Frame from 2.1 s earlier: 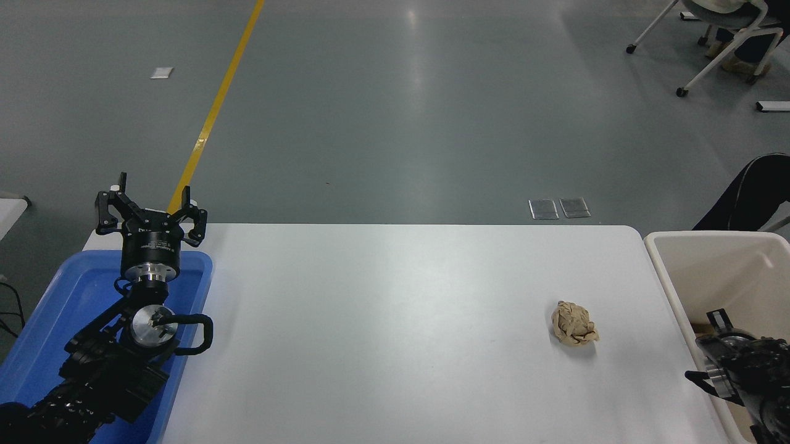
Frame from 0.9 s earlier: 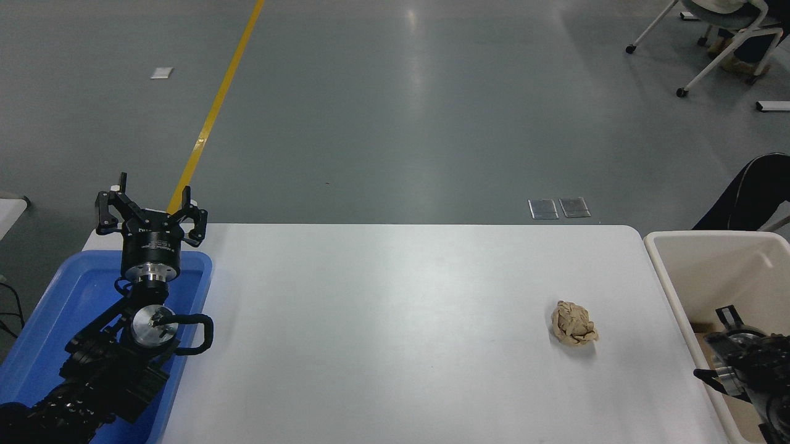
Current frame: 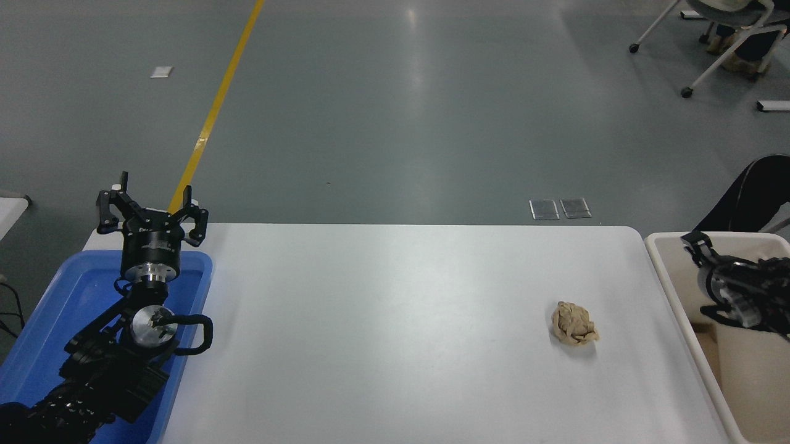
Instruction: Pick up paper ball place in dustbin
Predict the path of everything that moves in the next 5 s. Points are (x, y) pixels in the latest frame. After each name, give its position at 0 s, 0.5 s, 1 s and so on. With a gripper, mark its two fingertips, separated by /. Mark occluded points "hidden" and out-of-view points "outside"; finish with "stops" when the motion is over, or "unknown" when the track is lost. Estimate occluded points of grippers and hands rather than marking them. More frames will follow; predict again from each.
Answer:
robot's right gripper: (691, 244)/(718, 288) (637, 209)/(670, 250) (620, 210)/(668, 244) (605, 225)/(664, 253) (596, 229)/(661, 254) (601, 242)/(663, 266) (579, 287)/(632, 309) (560, 298)/(608, 318) (546, 305)/(593, 321) (559, 317)/(559, 317) (572, 313)/(572, 313)

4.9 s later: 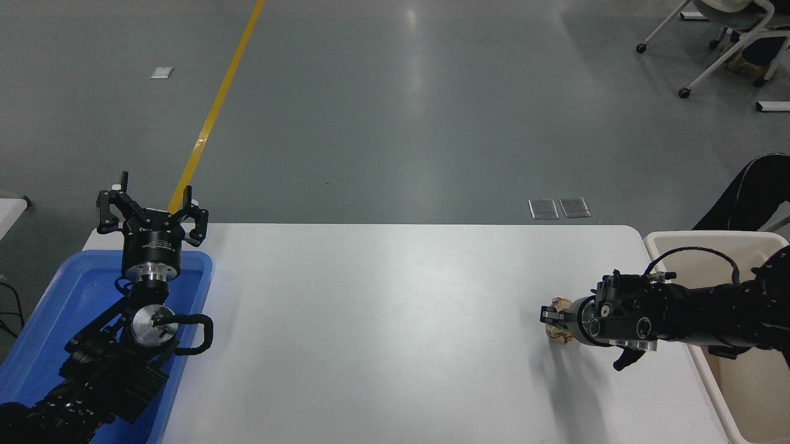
crumpled brown paper ball: (565, 321) (602, 311) (628, 285) (645, 248) (661, 223) (705, 219) (731, 269) (753, 302) (750, 319) hidden hidden
robot's right gripper: (565, 317)/(565, 317) (604, 308)/(604, 308) (630, 287)/(630, 287) (644, 231)/(644, 231) (661, 218)/(661, 218) (712, 208)/(712, 208) (736, 263)/(736, 263) (757, 303)/(757, 303) (733, 308)/(779, 346) (724, 299)/(769, 337) (680, 232)/(727, 264)

